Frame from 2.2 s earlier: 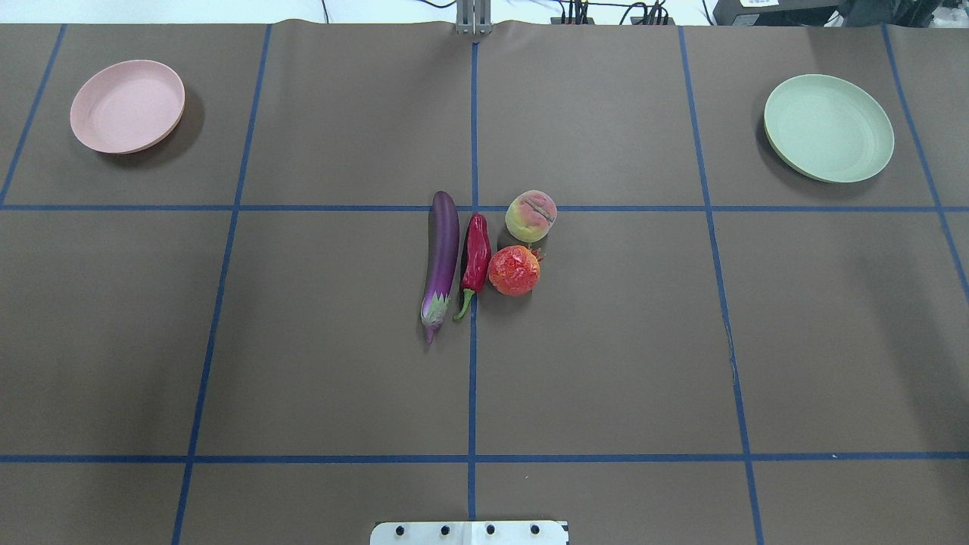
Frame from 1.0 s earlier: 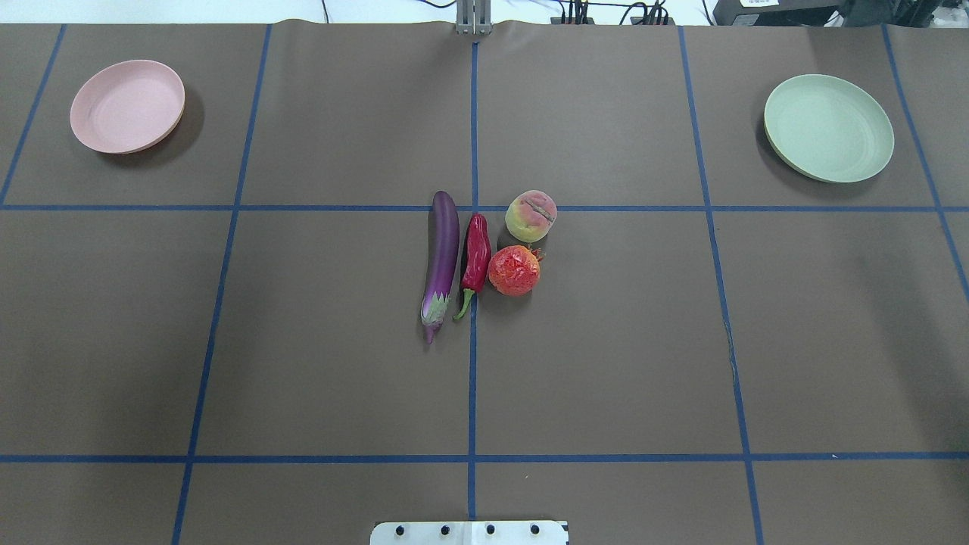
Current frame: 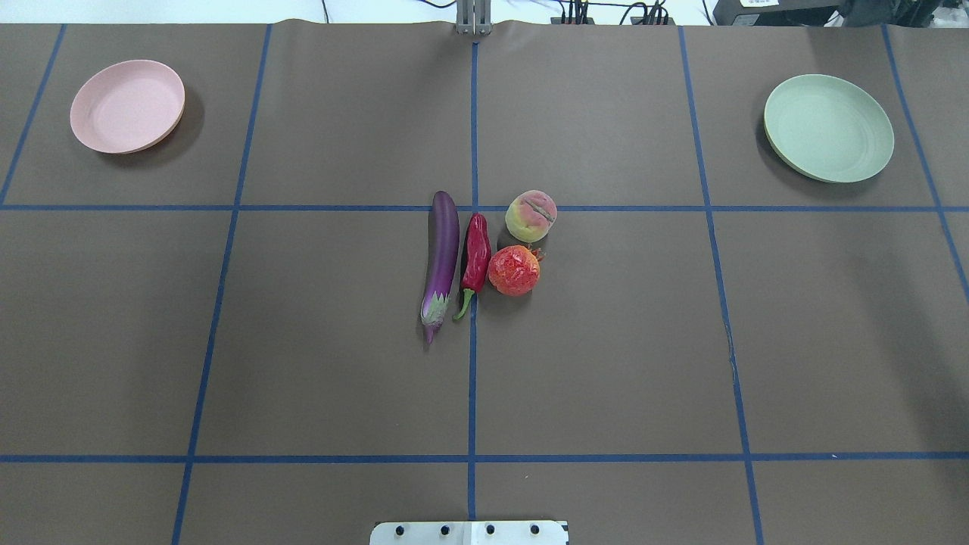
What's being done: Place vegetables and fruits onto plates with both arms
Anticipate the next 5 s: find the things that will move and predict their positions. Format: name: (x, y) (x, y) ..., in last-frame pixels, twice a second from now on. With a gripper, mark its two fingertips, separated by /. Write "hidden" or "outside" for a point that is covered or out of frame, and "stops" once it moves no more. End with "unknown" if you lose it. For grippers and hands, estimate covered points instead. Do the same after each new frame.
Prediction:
purple eggplant: (441, 263) (441, 263) (441, 263) (441, 263) (441, 263) (441, 263) (441, 263) (438, 263) (424, 244) (401, 209) (368, 168)
robot's left gripper: outside (56, 109)/(121, 124) (187, 156)/(251, 164) (264, 194)/(326, 197) (348, 229)/(406, 231) (392, 259)/(448, 264) (405, 271)/(458, 278) (407, 277)/(457, 284) (425, 284)/(445, 287) (413, 251)/(433, 252) (363, 190)/(384, 191)
robot's right gripper: outside outside outside outside outside outside outside outside outside outside (826, 119)/(886, 126)

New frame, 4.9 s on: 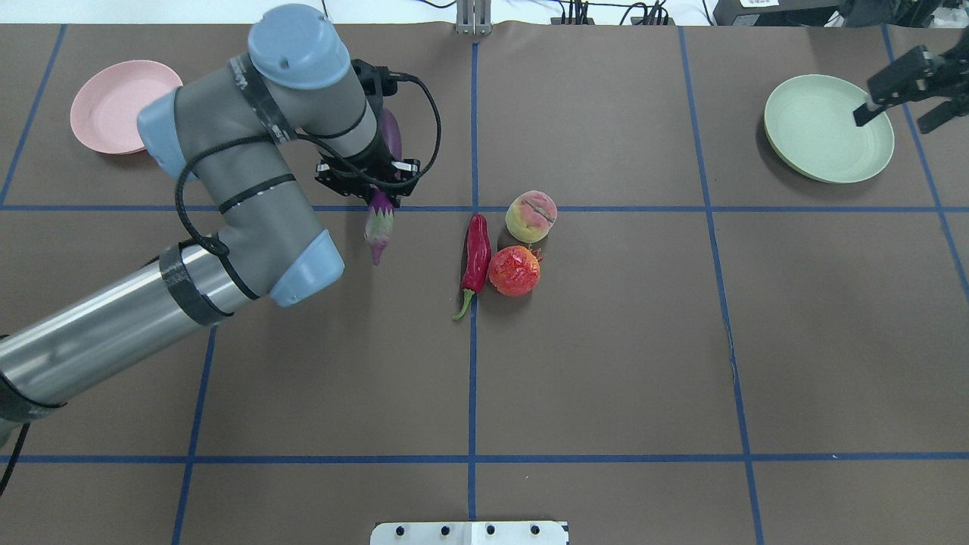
purple eggplant: (383, 180) (300, 112) (194, 52) (113, 33) (93, 53) (108, 88) (109, 99) (108, 103) (107, 104) (107, 104) hidden
robot's left gripper: (375, 203)/(397, 203) (291, 136)/(314, 138) (184, 77)/(207, 82) (80, 49)/(103, 57) (76, 72)/(97, 83) (88, 110)/(108, 121) (64, 98)/(100, 122) (66, 77)/(118, 110) (77, 76)/(130, 106) stops
robot's right gripper: (855, 123)/(914, 129) (702, 121)/(765, 129) (610, 133)/(671, 140) (540, 146)/(597, 154) (508, 159)/(564, 167) (503, 162)/(559, 171) (495, 168)/(552, 177) (493, 185)/(548, 190) (499, 197)/(554, 199) (508, 208)/(561, 209) (507, 217)/(560, 217)

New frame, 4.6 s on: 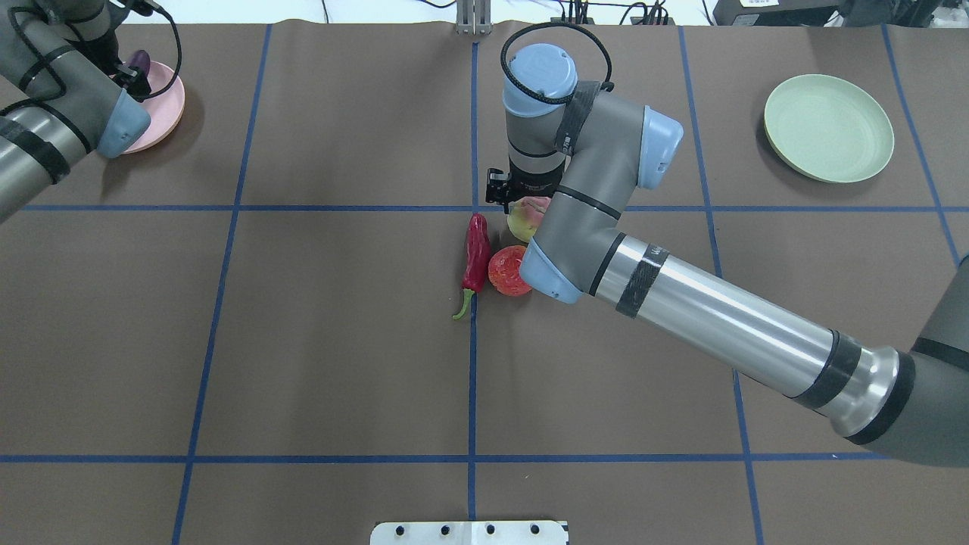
red chili pepper: (475, 262) (475, 262) (475, 262) (475, 262) (475, 262) (475, 262) (475, 262) (475, 262) (473, 257) (469, 247) (449, 206)
yellow-pink peach: (531, 215) (533, 208) (534, 202) (605, 128) (678, 53) (756, 27) (795, 32) (820, 44) (834, 57) (841, 70) (839, 94)
robot's left gripper: (78, 74)/(131, 104) (80, 71)/(133, 101) (103, 65)/(158, 92) (202, 76)/(259, 87) (329, 131)/(387, 130) (401, 192)/(458, 187) (443, 224)/(497, 218) (451, 229)/(496, 225) (459, 242)/(497, 239) (468, 247)/(488, 246) (446, 196)/(465, 193)
robot's right gripper: (509, 210)/(562, 210) (507, 218)/(559, 218) (512, 201)/(558, 203) (549, 126)/(599, 132) (649, 53)/(702, 53) (730, 34)/(784, 25) (769, 44)/(821, 32) (793, 52)/(844, 37) (812, 65)/(863, 49) (818, 76)/(868, 61) (816, 102)/(865, 88)

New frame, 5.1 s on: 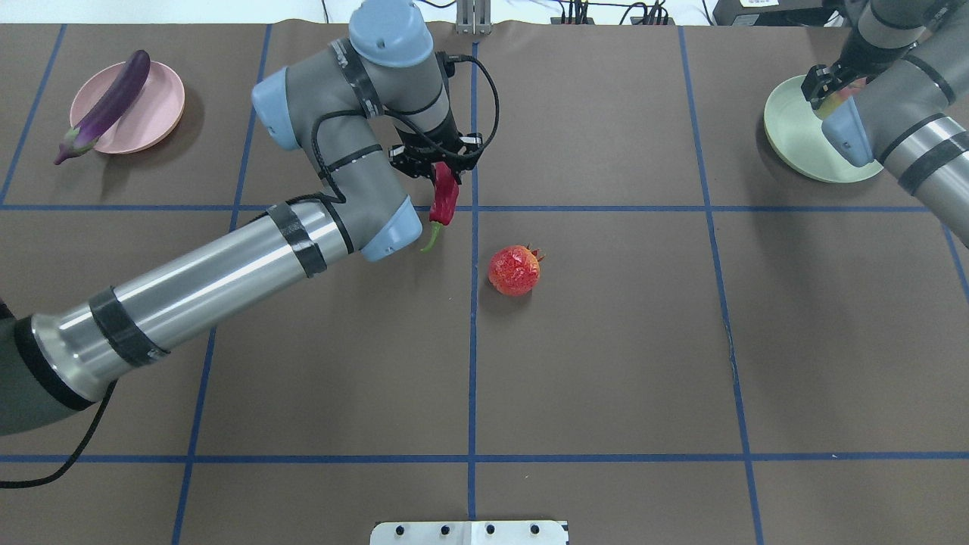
red chili pepper: (444, 195) (406, 151) (374, 113) (276, 80) hidden hidden hidden hidden (138, 121) stops
yellow-pink peach: (837, 100) (819, 128) (810, 139) stops
robot's left gripper: (439, 186)/(458, 183) (404, 139)/(423, 137) (373, 103)/(392, 101) (290, 60)/(310, 63) (189, 60)/(209, 67) (145, 83)/(164, 90) (127, 92)/(146, 100) (127, 91)/(160, 107) (115, 61)/(170, 86) (115, 51)/(171, 77) (115, 47)/(171, 73)
robot's right gripper: (813, 107)/(861, 93) (794, 134)/(840, 120) (776, 135)/(827, 122) (741, 115)/(793, 109) (677, 118)/(731, 123) (604, 138)/(660, 148) (564, 160)/(620, 170) (547, 187)/(603, 194) (511, 225)/(567, 234) (496, 251)/(551, 263) (492, 260)/(546, 271)

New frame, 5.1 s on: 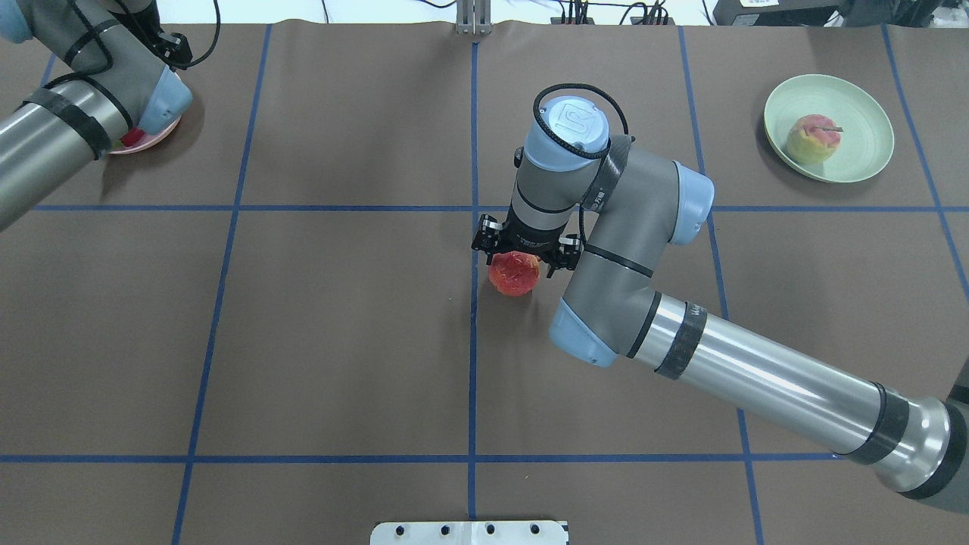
red pomegranate: (515, 271) (511, 270) (507, 257) (529, 202) (620, 135) (744, 82) (840, 56) (856, 81) (868, 103) (865, 110) (862, 116)
robot's left gripper: (114, 46)/(171, 72) (114, 44)/(171, 70) (115, 42)/(172, 68) (134, 42)/(191, 66) (144, 48)/(205, 71) (116, 69)/(180, 92) (68, 73)/(136, 96) (58, 72)/(127, 95) (58, 71)/(126, 94) (54, 69)/(123, 92) (3, 47)/(72, 76)
robot's right gripper: (491, 261)/(546, 272) (489, 263)/(542, 274) (484, 251)/(529, 262) (497, 192)/(544, 209) (590, 124)/(637, 138) (730, 72)/(779, 71) (823, 53)/(871, 44) (848, 77)/(895, 67) (843, 111)/(888, 103) (842, 99)/(895, 92) (893, 72)/(954, 67)

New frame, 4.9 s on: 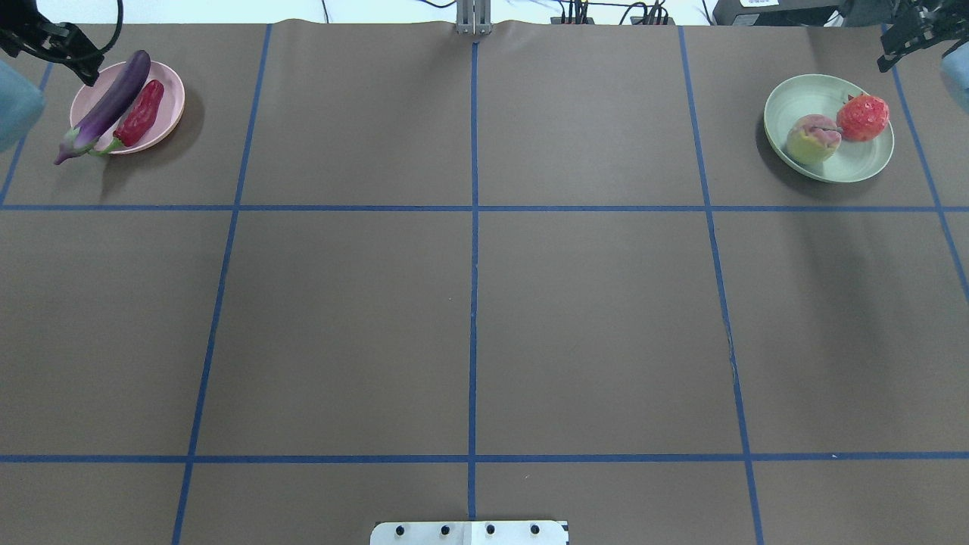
robot's left gripper: (19, 53)/(89, 80) outside outside outside outside outside outside outside outside outside outside
robot's right gripper: (881, 72)/(940, 67) (952, 108)/outside outside outside outside outside outside outside outside outside outside

